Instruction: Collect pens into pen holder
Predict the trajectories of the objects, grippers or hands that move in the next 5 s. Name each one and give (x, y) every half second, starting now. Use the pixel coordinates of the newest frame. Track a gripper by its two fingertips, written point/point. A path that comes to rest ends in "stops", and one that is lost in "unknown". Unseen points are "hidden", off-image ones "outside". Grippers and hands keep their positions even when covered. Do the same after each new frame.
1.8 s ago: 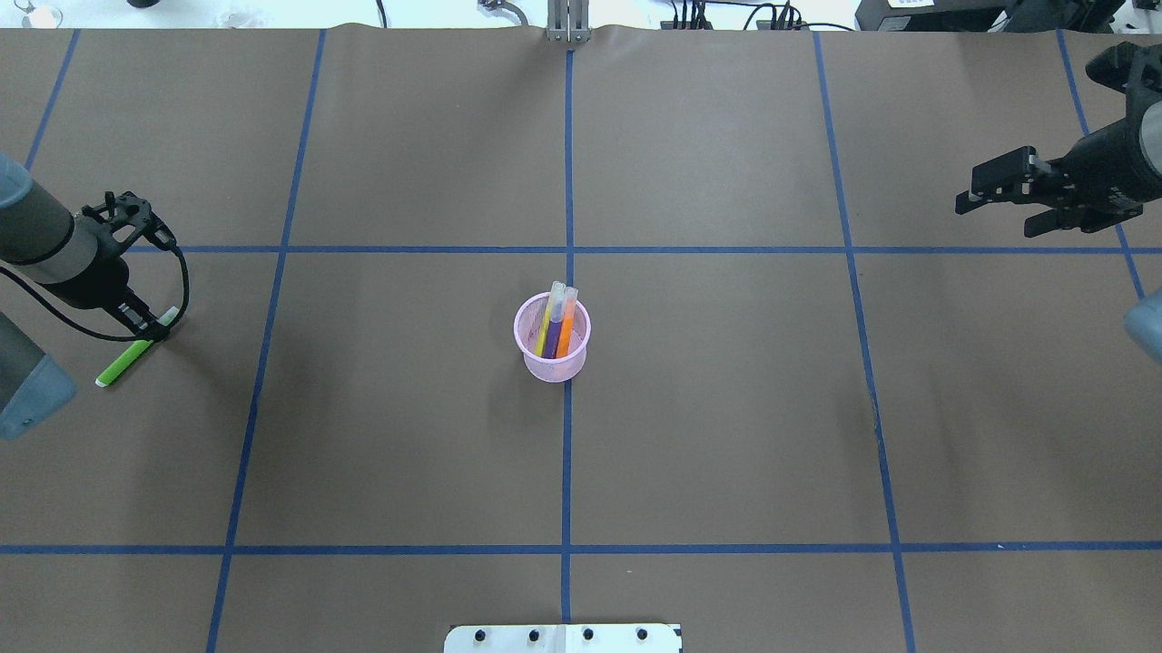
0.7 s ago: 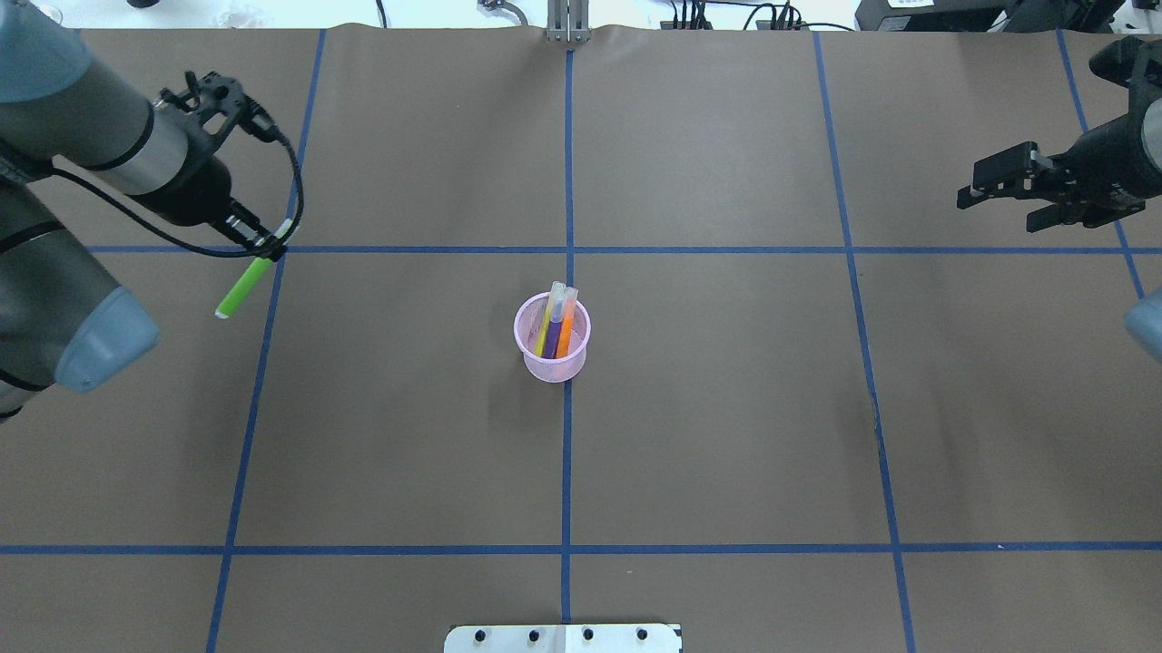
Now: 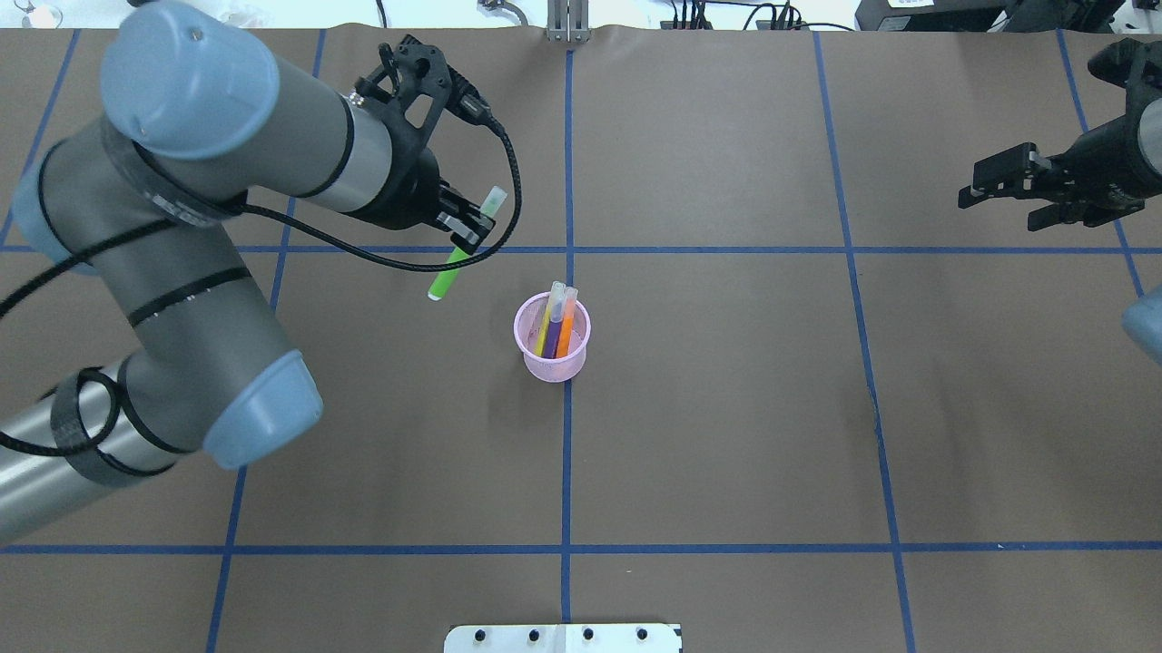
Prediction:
green highlighter pen: (467, 243) (534, 251) (547, 276) (553, 293) (560, 320) (565, 345) stops
robot's left gripper: (481, 221)/(491, 230) (550, 230)/(562, 239) (549, 255)/(561, 264) (557, 280)/(569, 289) (561, 285)/(573, 293) (543, 269)/(589, 302) (422, 264)/(478, 306) (177, 266)/(231, 299) outside outside outside
robot's right gripper: (962, 202)/(1027, 222) (968, 198)/(1034, 218) (970, 199)/(1036, 218) (971, 200)/(1037, 220) (971, 200)/(1037, 220) (970, 199)/(1036, 218) (981, 197)/(1048, 217) (1001, 206)/(1070, 225) (1079, 237)/(1151, 247) outside outside

